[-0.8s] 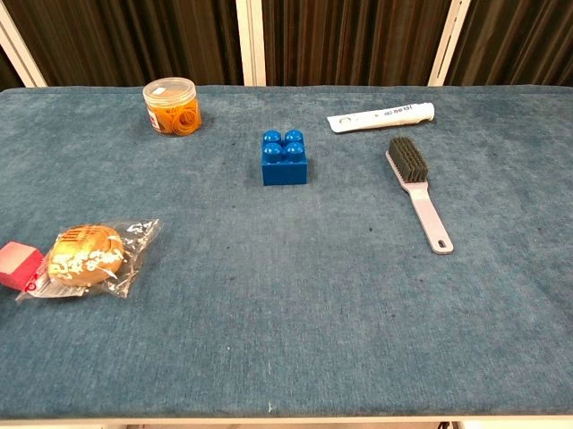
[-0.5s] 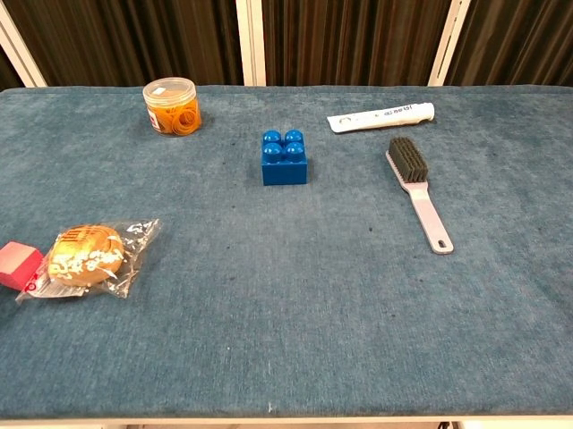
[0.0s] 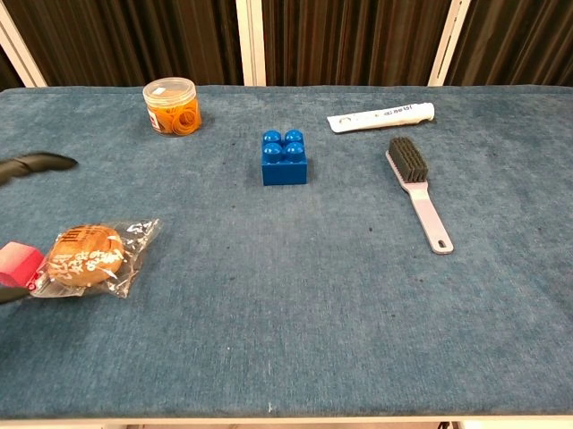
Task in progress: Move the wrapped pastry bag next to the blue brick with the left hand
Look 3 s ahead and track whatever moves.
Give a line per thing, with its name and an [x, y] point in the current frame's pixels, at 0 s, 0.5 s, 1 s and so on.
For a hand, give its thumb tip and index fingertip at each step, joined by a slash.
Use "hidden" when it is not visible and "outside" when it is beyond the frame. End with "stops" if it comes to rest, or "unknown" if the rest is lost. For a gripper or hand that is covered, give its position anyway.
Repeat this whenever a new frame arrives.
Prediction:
pastry in clear wrapper: [90, 258] [92, 256] [124, 206] [248, 178] [300, 201] [308, 210] [309, 211]
left robot hand: [29, 291]/[77, 164] [78, 290]/[112, 214] [129, 228]/[136, 176] [250, 195]/[251, 151] [303, 220]/[312, 171] [301, 223]/[327, 137] outside

